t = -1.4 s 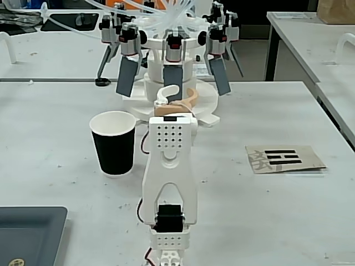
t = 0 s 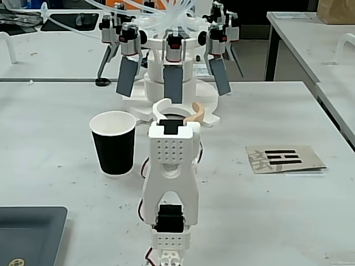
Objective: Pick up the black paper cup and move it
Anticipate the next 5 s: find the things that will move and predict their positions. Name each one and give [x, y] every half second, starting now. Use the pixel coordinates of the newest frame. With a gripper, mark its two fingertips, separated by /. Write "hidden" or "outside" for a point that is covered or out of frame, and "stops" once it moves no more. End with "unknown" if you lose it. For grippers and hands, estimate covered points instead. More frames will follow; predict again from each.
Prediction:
white and tan gripper: [169, 101]/[195, 105] [158, 103]/[195, 109] [147, 105]/[195, 113] [136, 105]/[191, 111] [112, 110]/[170, 111] [98, 124]/[156, 121] [89, 125]/[147, 124] [82, 126]/[140, 126] [78, 128]/[137, 128] [78, 131]/[135, 131] [85, 135]/[133, 132]

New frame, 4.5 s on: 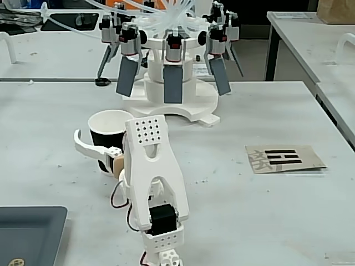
black paper cup: [113, 143] [113, 143] [114, 142] [119, 142] [122, 138] [124, 132] [129, 131] [141, 130] [151, 130] [158, 124] [166, 113]
white and tan gripper: [78, 131]/[135, 131] [85, 135]/[133, 132] [95, 132]/[133, 132] [104, 131]/[133, 132] [107, 127]/[135, 128] [108, 121]/[138, 122] [112, 120]/[144, 122] [124, 117]/[157, 120] [134, 116]/[167, 119] [142, 111]/[173, 114] [150, 101]/[180, 104]

